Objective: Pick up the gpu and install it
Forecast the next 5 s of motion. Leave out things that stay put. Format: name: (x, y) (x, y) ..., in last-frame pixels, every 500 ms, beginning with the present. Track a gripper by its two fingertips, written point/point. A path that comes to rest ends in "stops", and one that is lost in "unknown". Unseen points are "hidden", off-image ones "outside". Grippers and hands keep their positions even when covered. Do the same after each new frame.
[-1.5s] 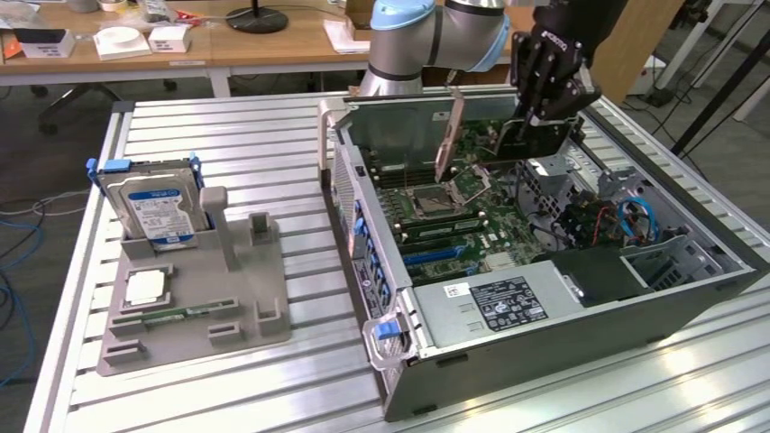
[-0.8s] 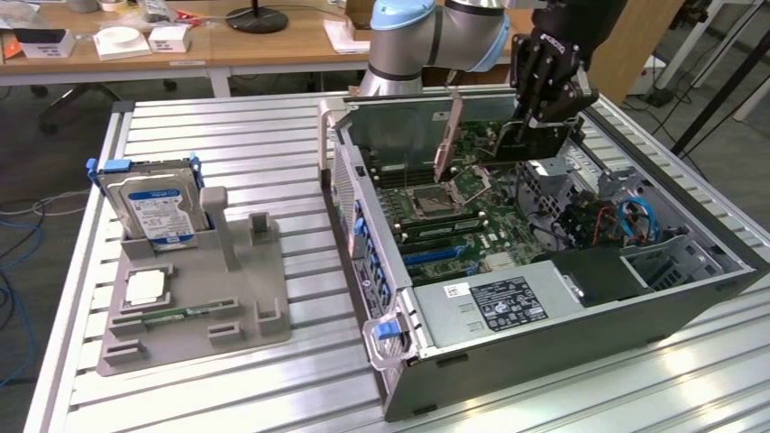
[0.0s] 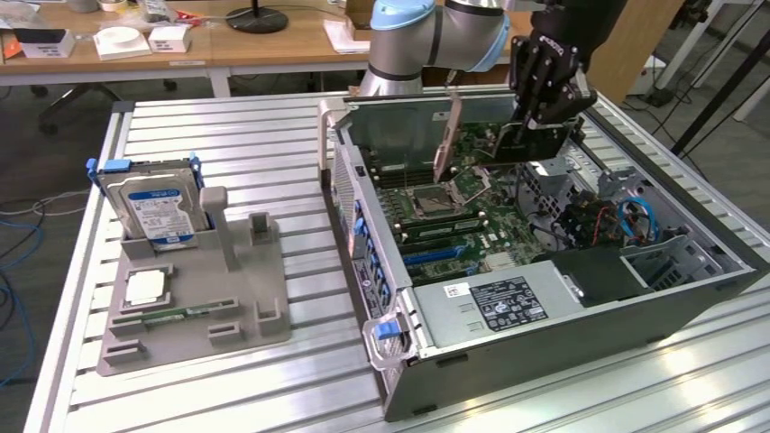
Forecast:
graphics card with metal bracket: (503, 142) (501, 143) (500, 145) (498, 146) (496, 147) (494, 149) (490, 150) stops
gripper: (515, 135)/(521, 143) (513, 137)/(519, 146) (512, 139)/(518, 148) (510, 141)/(516, 150) (508, 142)/(514, 151) (506, 144)/(512, 152) (502, 145)/(508, 154) stops

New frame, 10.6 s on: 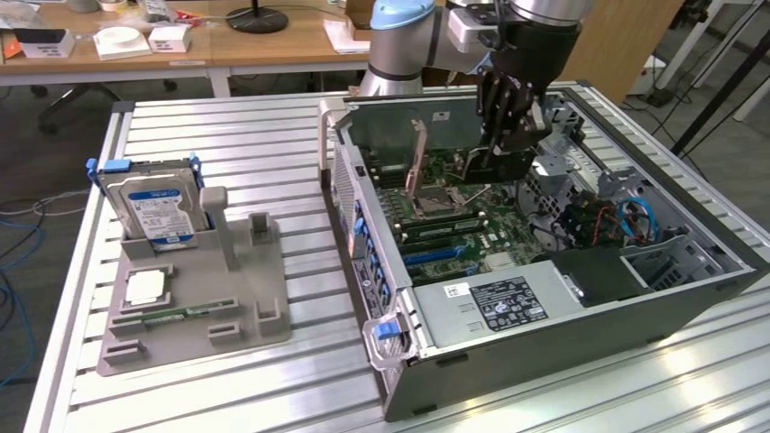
graphics card with metal bracket: (473, 165) (473, 165) (472, 166) (470, 170) (469, 173) (467, 177) (467, 178) (466, 181) (466, 185) (465, 191) (463, 197)
gripper: (484, 158)/(489, 167) (483, 159)/(489, 167) (483, 159)/(489, 167) (483, 159)/(489, 168) (481, 163)/(486, 172) (477, 169)/(482, 178) (476, 172)/(481, 180) (475, 173)/(480, 182) (475, 178)/(480, 186) (475, 183)/(480, 192) (474, 188)/(479, 197)

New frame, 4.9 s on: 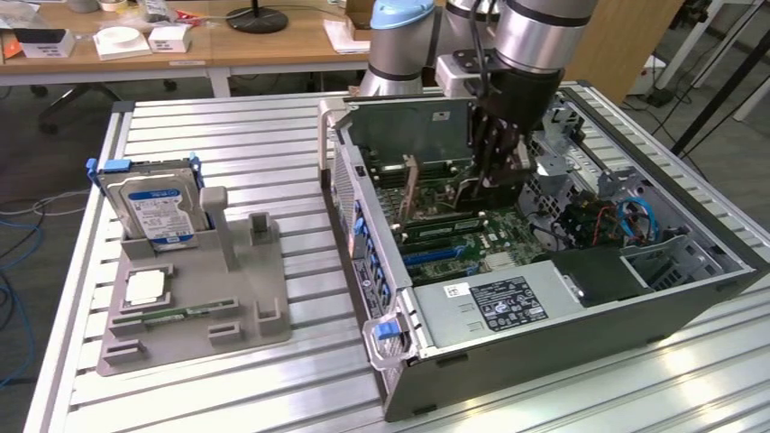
graphics card with metal bracket: (463, 196) (461, 199) (459, 203) (456, 209) (453, 214) (450, 218) (448, 223) (446, 224) (444, 226) stops
gripper: (474, 187)/(479, 196) (472, 191)/(476, 200) (470, 194)/(474, 204) (467, 201)/(472, 211) (465, 205)/(469, 214) (459, 211)/(463, 220) (458, 216)/(463, 226) (456, 219)/(461, 228) (453, 221)/(457, 231) stops

